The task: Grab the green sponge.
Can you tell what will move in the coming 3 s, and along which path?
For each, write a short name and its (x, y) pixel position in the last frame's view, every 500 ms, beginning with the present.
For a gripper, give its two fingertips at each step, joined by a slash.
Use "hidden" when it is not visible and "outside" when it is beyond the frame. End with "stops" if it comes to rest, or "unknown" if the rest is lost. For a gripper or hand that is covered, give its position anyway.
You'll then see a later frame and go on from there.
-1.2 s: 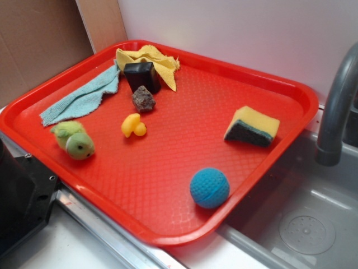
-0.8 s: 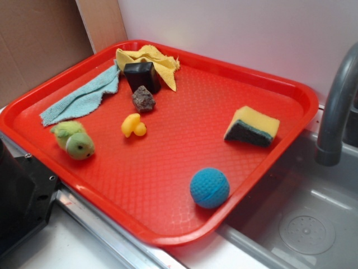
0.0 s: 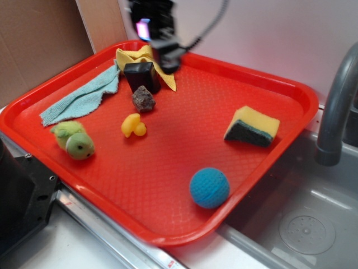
yellow and green sponge: (252, 127) (252, 127) (252, 127) (251, 126) (251, 126) (220, 99) (169, 55)
robot's right gripper: (151, 41)/(168, 64) (170, 46)/(189, 71) (213, 64)/(222, 98) (264, 101)/(260, 141) (262, 114)/(258, 150) (240, 110)/(240, 131) (177, 58)/(182, 69)

